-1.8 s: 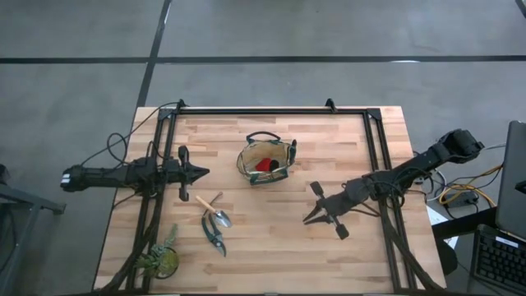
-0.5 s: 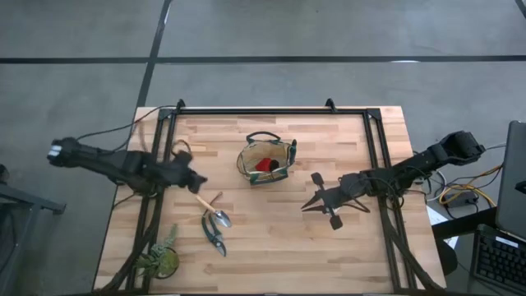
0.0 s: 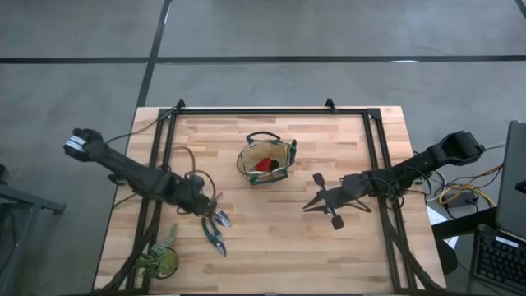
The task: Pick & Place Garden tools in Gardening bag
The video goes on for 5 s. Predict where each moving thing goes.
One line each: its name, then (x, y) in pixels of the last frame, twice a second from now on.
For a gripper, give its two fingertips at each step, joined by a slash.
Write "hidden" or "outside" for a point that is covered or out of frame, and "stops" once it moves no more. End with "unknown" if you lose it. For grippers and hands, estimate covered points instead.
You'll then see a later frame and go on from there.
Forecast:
green pruning shears: (214, 234) (214, 234) (214, 234) (208, 240) (210, 234) (219, 200) (219, 168) (235, 177) (249, 190) (242, 182) (239, 171)
robot's left gripper: (202, 209)/(206, 211) (202, 226)/(211, 230) (203, 225)/(212, 230) (210, 224)/(212, 226) (214, 216)/(216, 218) (221, 185)/(223, 187) (215, 156)/(218, 158) (237, 166)/(239, 168) (262, 183)/(263, 186) (229, 157)/(230, 160) (224, 143)/(225, 146)

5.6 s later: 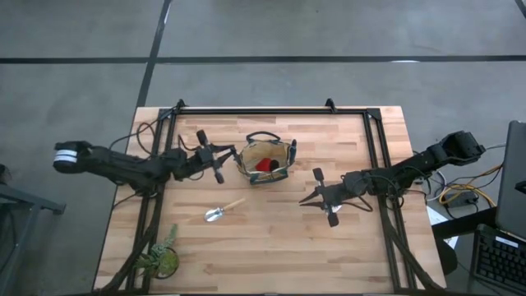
green pruning shears: (237, 158) (241, 161) (243, 162) (242, 164) (243, 171) stops
narrow wooden-handled trowel: (224, 210) (224, 210) (224, 210) (224, 210) (224, 210) (224, 210) (224, 210) (224, 210) (226, 212) (240, 214) (263, 208)
robot's left gripper: (236, 144)/(238, 147) (243, 149)/(244, 153) (247, 149)/(248, 152) (243, 147)/(248, 156) (240, 152)/(243, 162) (238, 164)/(241, 173) (235, 186)/(238, 195) (240, 198)/(245, 208) (241, 204)/(243, 208) (261, 211)/(262, 214) (273, 199)/(274, 203)
robot's right gripper: (300, 205)/(299, 203) (300, 205)/(299, 203) (299, 205)/(299, 203) (300, 205)/(299, 203) (300, 205)/(300, 204) (300, 205)/(299, 203) (300, 205)/(300, 204) (300, 205)/(299, 203) (300, 205)/(299, 203) (300, 207)/(300, 206) (303, 216)/(302, 214)

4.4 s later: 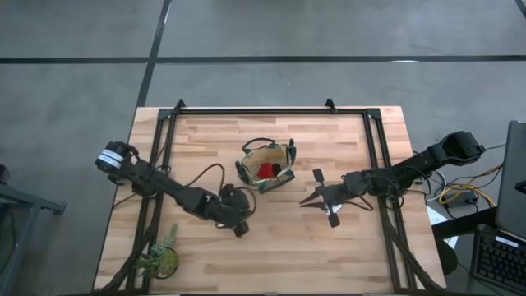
narrow wooden-handled trowel: (234, 215) (262, 209) (264, 203) (266, 198) (268, 192) (268, 193) (268, 194) (270, 195) (271, 198) (273, 208) (276, 217)
robot's left gripper: (255, 210)/(256, 213) (272, 200)/(274, 204) (273, 189)/(274, 193) (274, 180)/(276, 183) (273, 181)/(275, 184) (273, 183)/(275, 186) (273, 186)/(275, 188) (273, 185)/(275, 188) (274, 187)/(276, 191) (270, 187)/(272, 193) (268, 198)/(269, 206)
robot's right gripper: (300, 206)/(300, 204) (302, 212)/(301, 211) (304, 220)/(304, 219) (296, 225)/(295, 223) (274, 222)/(271, 219) (267, 221)/(265, 219) (266, 216)/(264, 214) (264, 214)/(264, 214) (265, 218)/(265, 218) (270, 227)/(270, 227) (282, 226)/(282, 226)

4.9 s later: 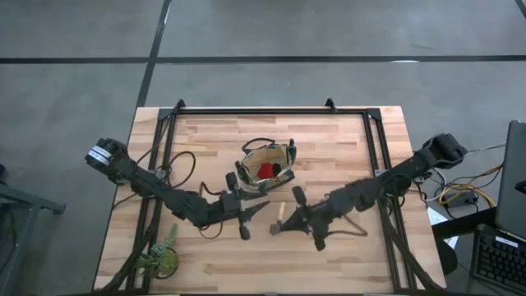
narrow wooden-handled trowel: (278, 220) (271, 208) (259, 196) (258, 190) (260, 187) (261, 183) stops
robot's left gripper: (267, 194)/(269, 201) (267, 208)/(268, 216) stops
robot's right gripper: (281, 230)/(281, 230) (276, 214)/(276, 214) (259, 200)/(259, 200) (259, 193)/(259, 193) (259, 184)/(259, 184) (261, 181)/(261, 181) (261, 186)/(262, 177) (266, 184)/(266, 172) (290, 198)/(288, 186) (323, 213)/(321, 203) (338, 207)/(337, 199)

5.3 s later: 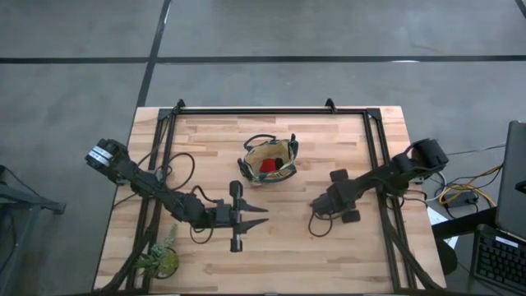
wide wooden-handled trowel: hidden hidden hidden (312, 208) (299, 198) (291, 177) (288, 171) (287, 172) (283, 177) (281, 181) (280, 185)
robot's left gripper: (267, 210)/(268, 218) (268, 211)/(268, 219) (268, 211)/(268, 219) (270, 212)/(270, 219) (270, 206)/(271, 214) (275, 185)/(277, 191) (281, 180)/(285, 186) (278, 180)/(282, 186) (278, 180)/(282, 186) (280, 184)/(280, 184) (279, 188)/(279, 188)
robot's right gripper: (346, 200)/(343, 191) (344, 200)/(340, 193) (340, 202)/(339, 200) (320, 213)/(319, 211) (297, 200)/(297, 197) (289, 174)/(290, 171) (284, 174)/(285, 171) (286, 174)/(288, 171) (282, 181)/(283, 178) (282, 186)/(284, 182) (292, 202)/(293, 193)

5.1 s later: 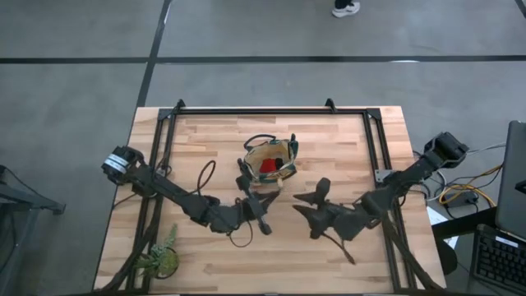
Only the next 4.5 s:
wide wooden-handled trowel: (279, 186) (283, 193) (286, 201) (288, 206) (289, 205) (290, 201) (289, 192) (288, 181) (289, 171) (289, 166)
robot's left gripper: (280, 191)/(280, 191) (286, 206)/(286, 206) (287, 207)/(287, 207) (288, 209)/(288, 209) (288, 208)/(288, 208) (287, 202)/(288, 204) (282, 189)/(285, 197) stops
robot's right gripper: (293, 204)/(294, 196) (296, 215)/(295, 206) (293, 212)/(292, 204) (292, 210)/(291, 203) (290, 208)/(290, 203) (289, 204)/(289, 203) (290, 192)/(290, 192) (291, 180)/(291, 180) (290, 174)/(290, 174) (292, 166)/(292, 166)

